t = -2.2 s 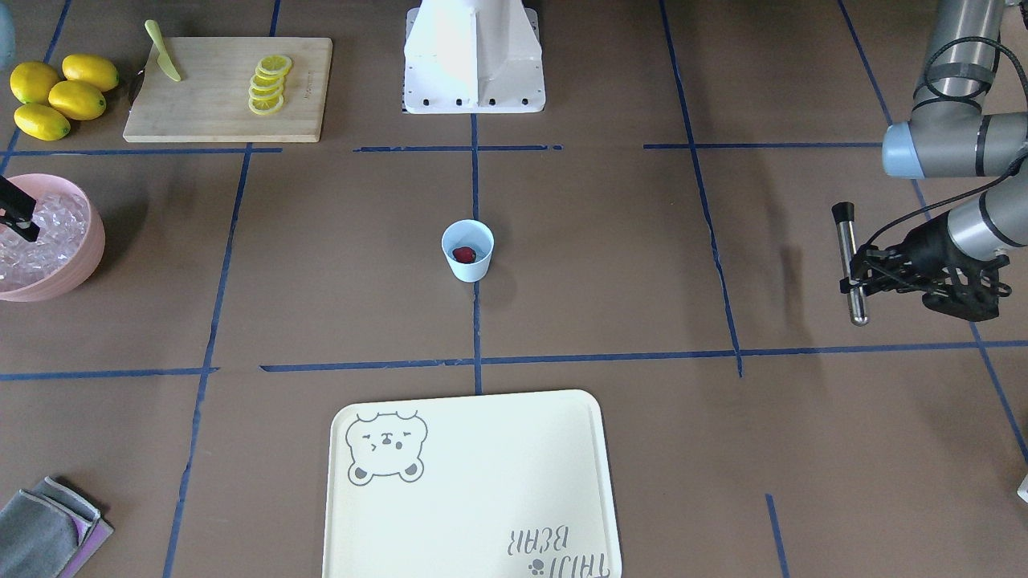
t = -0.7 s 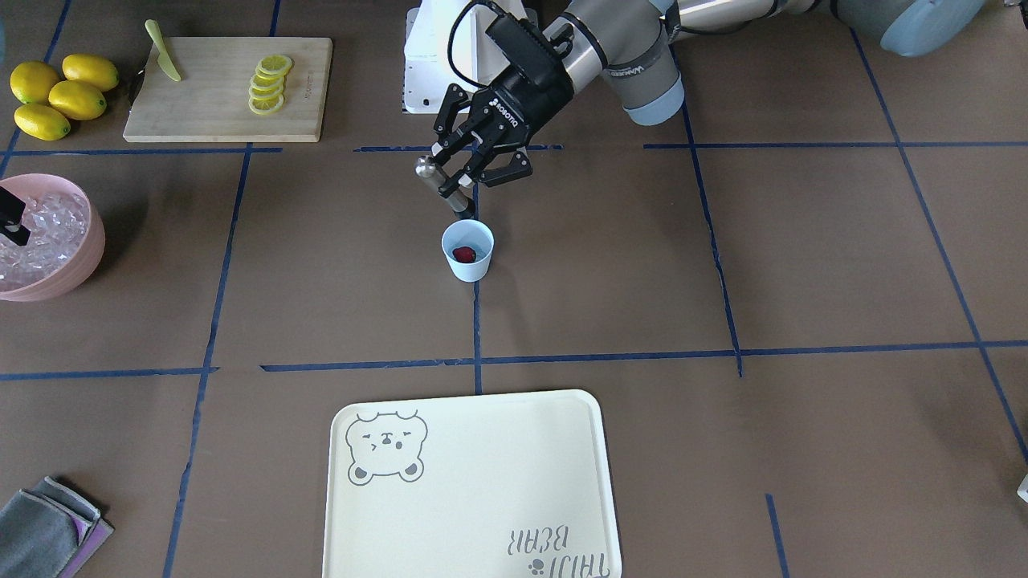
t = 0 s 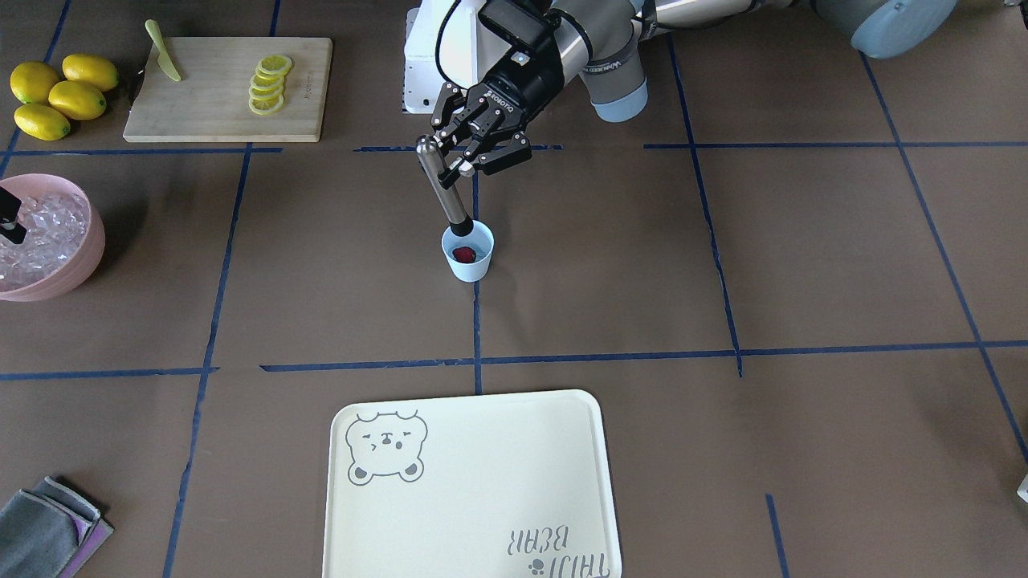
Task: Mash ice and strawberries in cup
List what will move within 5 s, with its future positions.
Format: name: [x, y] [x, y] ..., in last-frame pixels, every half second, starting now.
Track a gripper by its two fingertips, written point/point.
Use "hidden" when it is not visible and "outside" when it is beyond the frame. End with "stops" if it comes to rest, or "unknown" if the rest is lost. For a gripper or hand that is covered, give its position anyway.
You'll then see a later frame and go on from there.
steel muddler with black tip: [445, 188] [446, 193] [445, 196] [444, 199] [445, 199] [450, 191] [587, 238] [751, 296] [882, 329] [910, 282] [938, 236]
robot's left gripper: [438, 184]/[422, 171] [438, 190]/[424, 178] [443, 205]/[429, 194] [444, 210]/[430, 199] [428, 186]/[413, 175] [437, 179]/[420, 168] [562, 265]/[542, 256] [722, 333]/[700, 327] [909, 344]/[886, 340] [970, 290]/[949, 292] [963, 258]/[944, 262]
robot's right gripper: [20, 239]/outside [21, 239]/outside [21, 239]/outside [20, 239]/outside [20, 239]/outside [18, 239]/outside outside outside stops

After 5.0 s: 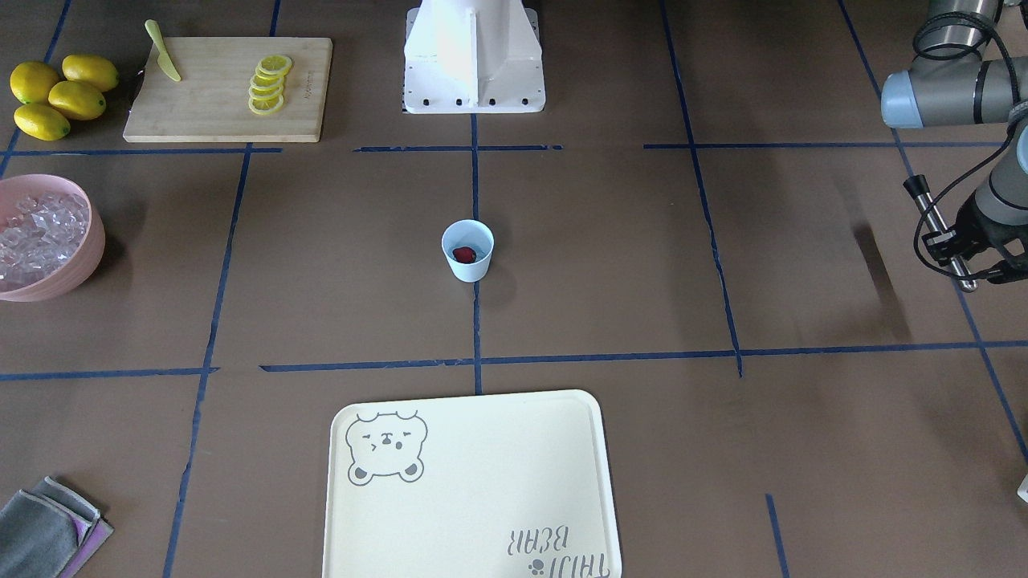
steel muddler with black tip: [940, 233] [928, 230] [916, 227] [913, 230] stops
robot's left gripper: [961, 258]/[943, 262] [930, 255]/[911, 257] [927, 253]/[909, 254] [927, 253]/[909, 256] [927, 260]/[909, 262] [932, 263]/[901, 266] [949, 256]/[889, 260] [1004, 228]/[940, 229] outside/[1024, 197] outside outside

